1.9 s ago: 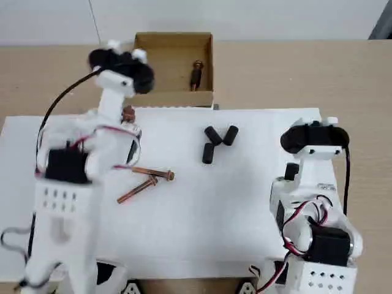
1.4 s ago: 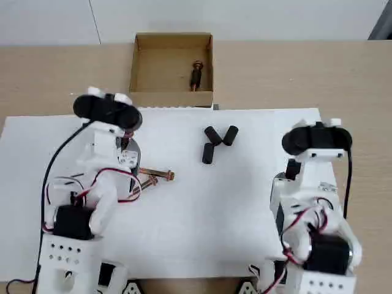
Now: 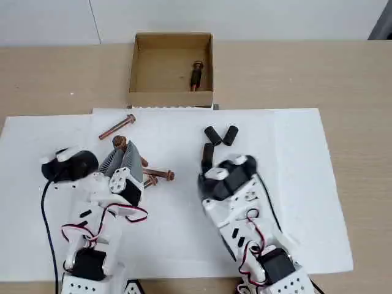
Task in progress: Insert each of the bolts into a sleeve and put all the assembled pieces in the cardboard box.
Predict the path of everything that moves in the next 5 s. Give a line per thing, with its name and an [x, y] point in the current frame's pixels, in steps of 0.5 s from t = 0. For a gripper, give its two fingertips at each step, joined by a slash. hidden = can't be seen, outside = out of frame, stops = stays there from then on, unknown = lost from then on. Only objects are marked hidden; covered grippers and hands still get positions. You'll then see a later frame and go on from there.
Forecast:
copper bolt: [130, 152] [153, 155] [163, 157] [169, 161] [176, 172] [187, 182] [192, 184] [195, 183] hidden hidden [203, 96]
black sleeve: [208, 170] [190, 182] [189, 182] [188, 183] [189, 183] [190, 182] [191, 182] [192, 181] hidden hidden [204, 97]
left gripper: [121, 146]/[130, 142] [145, 150]/[154, 145] [155, 151]/[164, 146] [160, 153]/[169, 149] [168, 163]/[177, 159] [177, 171]/[188, 171] [175, 166]/[194, 176] [152, 154]/[162, 158] [127, 156]/[134, 156] [114, 160]/[121, 160] [115, 160]/[121, 160]
right gripper: [202, 174]/[215, 168] [184, 187]/[197, 178] [184, 188]/[196, 178] [183, 188]/[195, 178] [184, 187]/[195, 177] [185, 186]/[196, 174] [186, 186]/[198, 174] [188, 184]/[199, 172] [206, 177]/[219, 168] [214, 154]/[228, 149] [198, 103]/[211, 98]

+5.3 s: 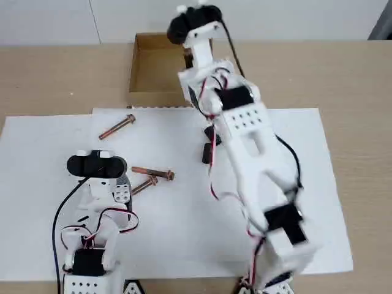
copper bolt: [190, 60] hidden hidden hidden [191, 80] stops
black sleeve: [190, 61] hidden hidden hidden [190, 78] stops
right gripper: [185, 66]/[197, 62] [185, 78]/[196, 72] [184, 79]/[197, 70] [186, 75]/[202, 66] [200, 77]/[217, 72] [217, 85]/[235, 83] [221, 118]/[238, 119] [221, 131]/[239, 134] [223, 135]/[239, 135] [224, 136]/[236, 136] [239, 105]/[252, 106]

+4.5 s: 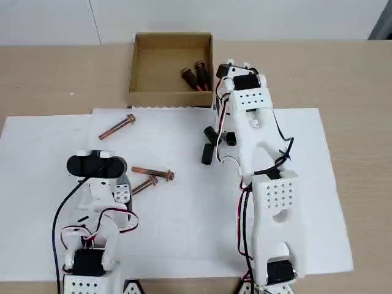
copper bolt: [118, 127] [118, 127] [118, 127] [118, 127] [118, 127] [118, 127] [118, 127] hidden hidden hidden [155, 85]
black sleeve: [230, 137] hidden hidden [264, 142] [272, 187] [270, 188] [268, 188] [266, 187] [266, 187] [268, 183] [269, 183]
left gripper: [115, 160]/[121, 160] [115, 160]/[121, 160] [111, 157]/[118, 157] [107, 146]/[114, 147] [109, 116]/[116, 118] [107, 114]/[117, 120] [106, 115]/[119, 126] [109, 118]/[120, 129] [113, 123]/[120, 130] [119, 106]/[125, 111] [145, 87]/[152, 92]
right gripper: [224, 136]/[236, 136] [239, 105]/[252, 106] [249, 111]/[263, 111] [256, 145]/[272, 144] [263, 190]/[280, 192] [262, 190]/[278, 193] [259, 190]/[275, 192] [258, 189]/[274, 192] [258, 189]/[274, 192] [260, 184]/[276, 186] [260, 183]/[277, 183]

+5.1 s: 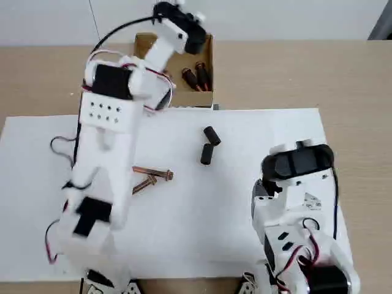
copper bolt: [155, 85] [147, 115] [142, 125] [140, 142] [151, 157] [161, 161] [166, 162] [173, 165] hidden hidden hidden
black sleeve: [269, 183] hidden hidden [219, 173] [200, 178] [187, 183] [187, 183] [187, 184] hidden hidden hidden
left gripper: [151, 83]/[158, 89] [143, 114]/[151, 118] [138, 123]/[147, 125] [135, 140]/[146, 138] [143, 149]/[153, 146] [153, 154]/[163, 150] [158, 154]/[167, 150] [165, 158]/[176, 155] [164, 157]/[180, 157] [162, 157]/[184, 160] [150, 158]/[169, 161]
right gripper: [260, 183]/[277, 183] [252, 189]/[267, 184] [234, 182]/[249, 176] [212, 176]/[226, 170] [193, 183]/[207, 175] [181, 188]/[195, 178] [180, 188]/[194, 178] [181, 189]/[195, 179] [182, 189]/[196, 179] [183, 190]/[196, 180] [191, 187]/[204, 178]

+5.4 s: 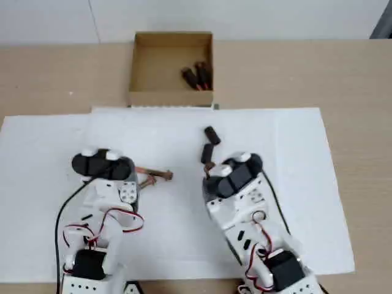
copper bolt: [216, 179] [209, 133] [199, 77] [184, 64] hidden hidden hidden [181, 78] stops
black sleeve: [214, 177] [208, 132] [199, 79] [184, 66] hidden hidden hidden [179, 77] stops
right gripper: [207, 180]/[221, 173] [201, 137]/[215, 131] [193, 84]/[205, 79] [178, 74]/[189, 67] [175, 80]/[185, 72] [174, 82]/[187, 71] [179, 81]/[193, 70] [196, 83]/[211, 76] [202, 109]/[218, 104] [203, 119]/[218, 114] [204, 129]/[218, 124]

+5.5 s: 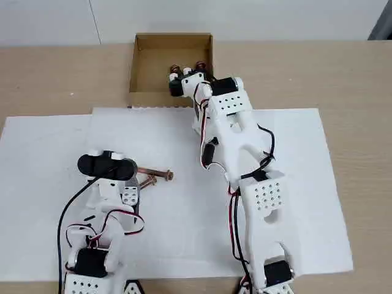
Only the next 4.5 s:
left gripper: [126, 162]/[133, 162] [126, 162]/[133, 162] [124, 162]/[131, 162] [115, 161]/[122, 162] [106, 160]/[114, 161] [105, 163]/[113, 166] [116, 172]/[125, 180] [126, 175]/[137, 188] [134, 179]/[145, 192] [138, 182]/[145, 191]
right gripper: [206, 138]/[219, 133] [208, 119]/[221, 115] [217, 109]/[229, 105] [249, 133]/[262, 133] [282, 158]/[295, 161] [301, 174]/[315, 179] [301, 175]/[314, 181] stops

